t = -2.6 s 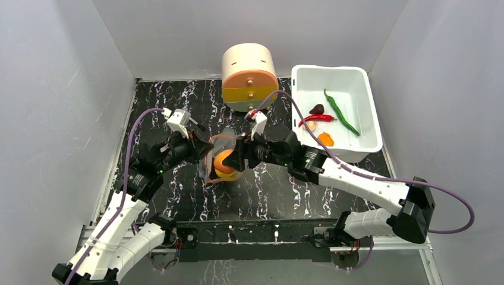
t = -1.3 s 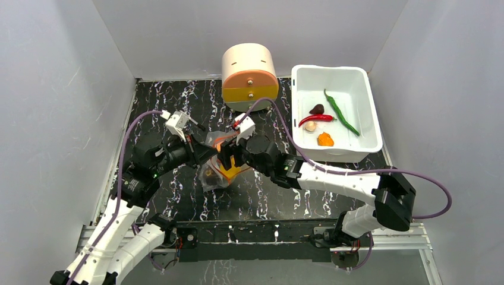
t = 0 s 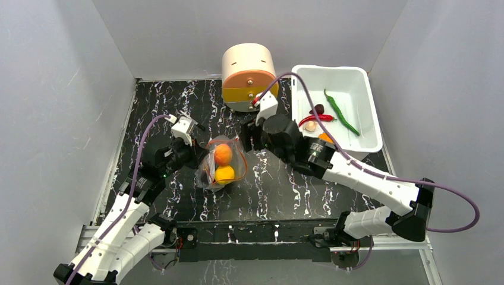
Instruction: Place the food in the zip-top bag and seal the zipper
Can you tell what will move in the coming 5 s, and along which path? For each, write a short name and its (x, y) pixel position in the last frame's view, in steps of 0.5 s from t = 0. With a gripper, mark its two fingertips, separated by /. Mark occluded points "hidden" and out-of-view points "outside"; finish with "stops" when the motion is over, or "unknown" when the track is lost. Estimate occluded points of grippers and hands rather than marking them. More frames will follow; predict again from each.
dark purple fruit: (317, 109) hidden (317, 109) (317, 109) (317, 109) (317, 109) (317, 109) (320, 109) (308, 113) (282, 126) (243, 157)
robot's right gripper: (240, 134)/(253, 127) (299, 96)/(307, 95) (321, 108)/(331, 107) (314, 104)/(326, 104) (312, 108)/(324, 109) (314, 106)/(322, 106) (315, 107)/(323, 107) (319, 107)/(327, 107) (304, 107)/(313, 107) (275, 125)/(284, 123) (231, 162)/(238, 157)

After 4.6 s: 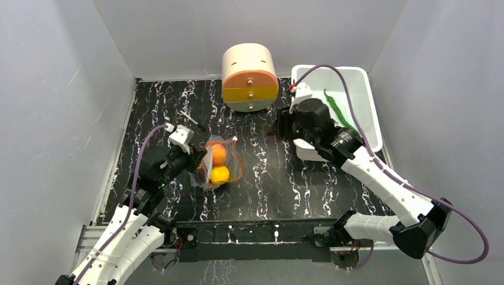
orange peach: (217, 154) (218, 155) (217, 155) (216, 156) (215, 162) (224, 157) (226, 156) (227, 157) (227, 159) stops
yellow lemon: (220, 175) (220, 176) (219, 176) (218, 177) (221, 180) (232, 172) (234, 172) (235, 171) (233, 174) stops
dark purple fruit: (273, 131) (231, 167) (221, 172) (213, 172) (203, 177) hidden hidden (223, 161) stops
robot's right gripper: (273, 127)/(281, 125) (230, 163)/(236, 158) (220, 167)/(227, 162) (214, 164)/(222, 160) (215, 165)/(224, 161) (218, 160)/(232, 154) (220, 156)/(233, 149) (271, 108)/(285, 105) (317, 92)/(326, 92) (326, 101)/(335, 101) (320, 100)/(334, 100)

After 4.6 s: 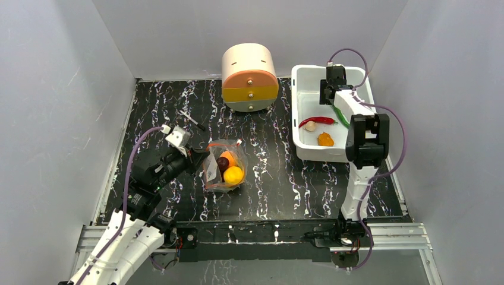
green chili pepper: (341, 114) (339, 114) (335, 115) (333, 113) (332, 110) (327, 103) (312, 94) (276, 105) (249, 127) (233, 151) (223, 170)
robot's left gripper: (209, 151)/(209, 151) (210, 151)/(210, 151) (209, 150)/(209, 150) (209, 150)/(209, 150) (209, 150)/(209, 150) (209, 150)/(209, 150) (210, 150)/(210, 150) (214, 142)/(214, 142) (216, 138)/(216, 138) (221, 140)/(221, 140) (223, 146)/(223, 146)
robot's right gripper: (326, 101)/(335, 101) (320, 100)/(334, 100) (323, 100)/(337, 100) (325, 101)/(329, 101) (324, 103)/(326, 103) (326, 89)/(329, 89) (327, 84)/(330, 84) (296, 72)/(299, 71) (252, 101)/(253, 98) (228, 142)/(227, 137) (216, 171)/(215, 166)

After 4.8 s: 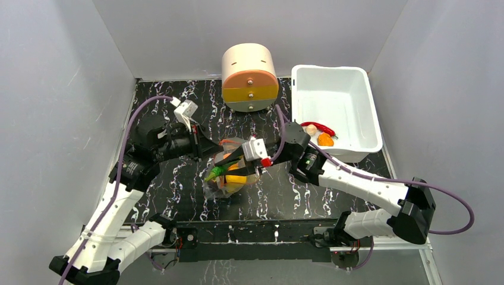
clear zip-top bag: (230, 168) (232, 170) (235, 173) (238, 173) (235, 177) (229, 178) (230, 177) (227, 178) (224, 178) (224, 177) (223, 171)
orange peach: (232, 163) (234, 164) (238, 167) hidden hidden hidden hidden (239, 172) hidden (236, 169) (235, 166)
yellow lemon: (235, 176) (238, 180) (242, 183) (249, 185) (242, 188) (233, 189) (234, 193) (232, 194) (231, 193) (230, 192) (230, 186)
dark purple fruit: hidden (227, 165) (230, 167) (236, 181) (222, 189) (211, 190) hidden (232, 168) (231, 167) hidden (220, 162)
green chili pepper: (223, 168) (225, 175) (226, 179) (231, 174) (231, 176) (231, 174) (229, 179) (224, 180) (222, 181) (221, 180) (221, 176)
robot's left gripper: (223, 148)/(223, 148) (223, 151)/(223, 151) (226, 157)/(226, 157) (225, 161)/(225, 161) (226, 160)/(226, 160) (226, 158)/(226, 158) (226, 158)/(226, 158) (226, 158)/(226, 158) (226, 158)/(226, 158) (222, 156)/(222, 156) (213, 148)/(213, 148)
robot's right gripper: (217, 173)/(215, 168) (221, 184)/(219, 180) (223, 182)/(222, 178) (230, 176)/(229, 172) (236, 177)/(235, 171) (236, 183)/(234, 174) (224, 196)/(222, 187) (216, 194)/(215, 189) (215, 187)/(215, 184) (218, 189)/(218, 181) (217, 159)/(230, 142)

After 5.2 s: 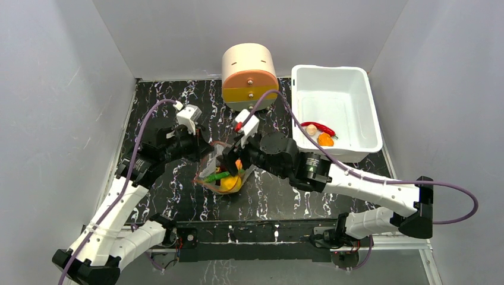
clear zip-top bag: (223, 169) (217, 155) (219, 148) (221, 147) (221, 148) (221, 149) (221, 149) (221, 147) (221, 149) (218, 152) (224, 150)
orange peach: (234, 165) (217, 150) (223, 145) (223, 146) (223, 146) (223, 146) (223, 146) (222, 144) (221, 143) (220, 148) (224, 145)
yellow lemon: (230, 183) (221, 165) (225, 160) (225, 160) (226, 161) (227, 161) (227, 161) (226, 159) (227, 159) (223, 163) (228, 162)
dark purple fruit: (220, 162) (210, 152) (214, 146) (215, 145) (215, 146) (216, 146) (216, 146) (214, 144) (213, 146) (212, 149) (217, 146)
green chili pepper: (221, 175) (219, 155) (221, 152) (222, 150) (223, 150) (223, 150) (223, 150) (222, 150) (222, 152) stops
garlic bulb: (311, 130) hidden (311, 130) (311, 130) (311, 130) (312, 130) (313, 130) (318, 121) (301, 111) (265, 119) hidden
robot's left gripper: (213, 147)/(213, 147) (206, 133)/(206, 133) (203, 130)/(203, 130) (210, 124)/(210, 124) (210, 127)/(210, 127) (210, 129)/(210, 129) (209, 128)/(209, 128) (207, 124)/(207, 124) (209, 132)/(209, 132) (210, 130)/(210, 130) (215, 129)/(215, 129)
robot's right gripper: (217, 157)/(232, 140) (256, 108)/(274, 103) (303, 97)/(317, 97) (315, 103)/(326, 104) (309, 119)/(320, 124) (306, 125)/(318, 129) (310, 129)/(317, 131) (316, 117)/(324, 119) (292, 107)/(301, 107) (255, 127)/(263, 126) (225, 144)/(233, 141)

